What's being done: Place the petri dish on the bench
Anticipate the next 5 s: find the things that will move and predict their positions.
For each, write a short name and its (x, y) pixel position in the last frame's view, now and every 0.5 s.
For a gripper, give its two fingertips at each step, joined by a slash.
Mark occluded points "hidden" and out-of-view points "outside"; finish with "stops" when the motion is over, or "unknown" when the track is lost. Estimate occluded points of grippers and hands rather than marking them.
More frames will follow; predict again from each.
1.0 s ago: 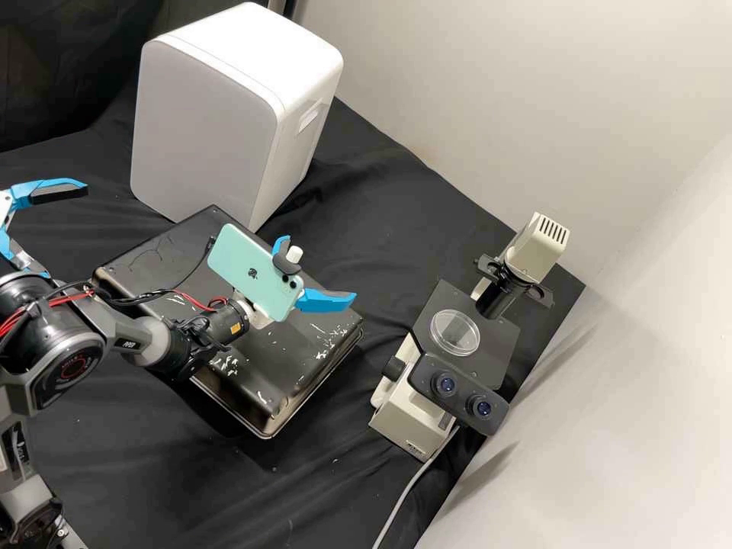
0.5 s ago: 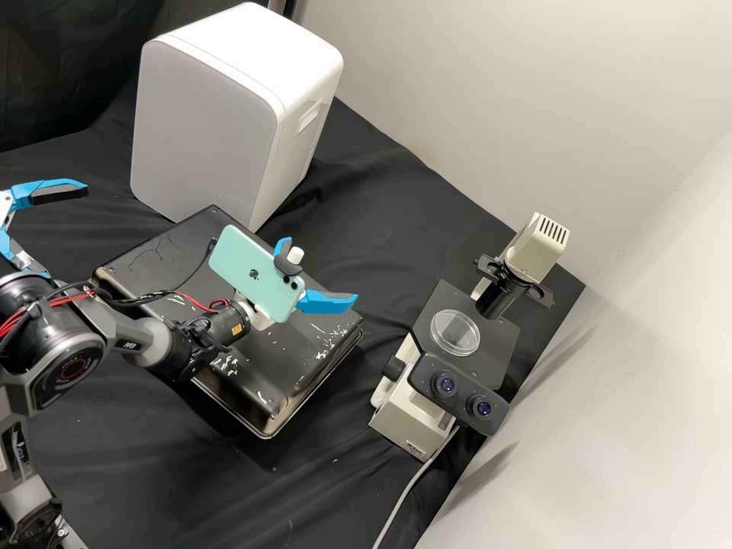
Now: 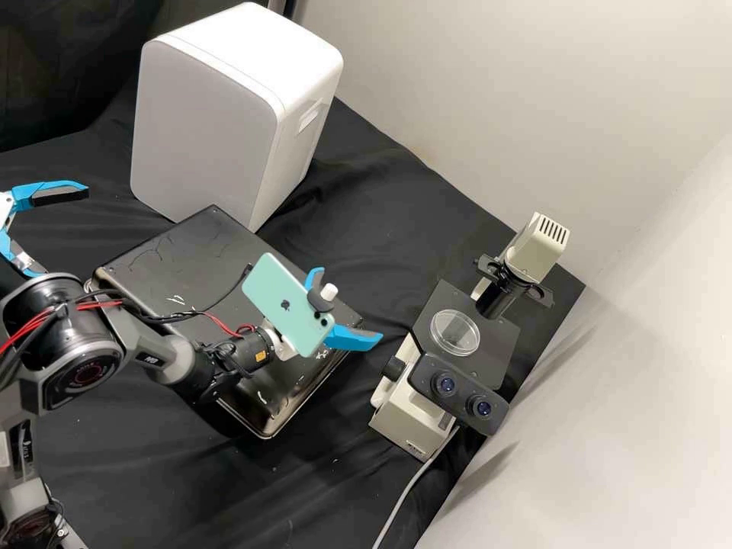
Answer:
clear petri dish: (455, 332) (455, 332) (455, 332) (455, 332) (455, 332) (455, 332) (455, 332) (454, 330) (454, 328) (452, 323) (447, 315)
left gripper: (89, 190)/(48, 276) (89, 192)/(50, 279) (90, 197)/(48, 284) (90, 203)/(46, 291) (90, 206)/(46, 294) (91, 209)/(46, 297) (91, 215)/(44, 301) stops
right gripper: (382, 335)/(324, 268) (415, 336)/(358, 266) (430, 342)/(375, 271) (442, 348)/(388, 277) (460, 358)/(407, 283) (471, 358)/(419, 287) (484, 359)/(433, 292) (486, 354)/(437, 292) (485, 348)/(440, 290) (483, 340)/(442, 289) (476, 331)/(438, 286)

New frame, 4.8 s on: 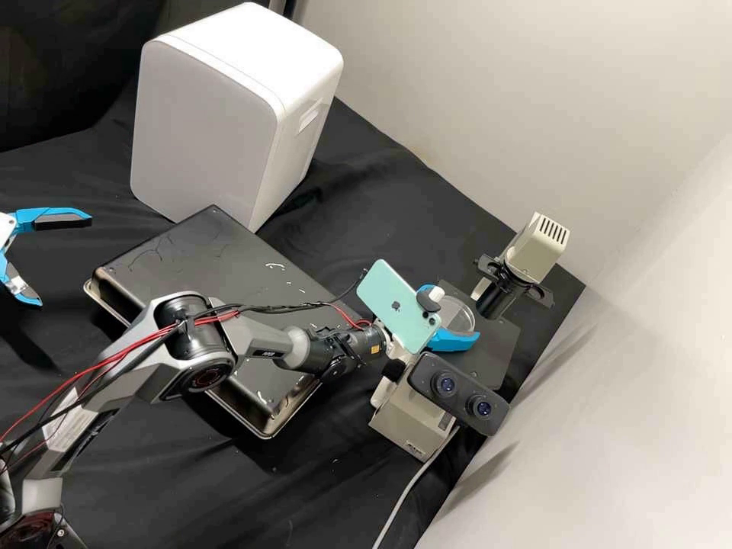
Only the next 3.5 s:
clear petri dish: (451, 318) (444, 313) (438, 311) (412, 305) (384, 297) (347, 290) (313, 287) (309, 292)
right gripper: (480, 334)/(441, 287) (472, 329)/(435, 284) (466, 329)/(429, 283) (439, 324)/(402, 276) (412, 316)/(374, 268) (376, 305)/(336, 262) (343, 299)/(301, 259) (338, 304)/(297, 264)

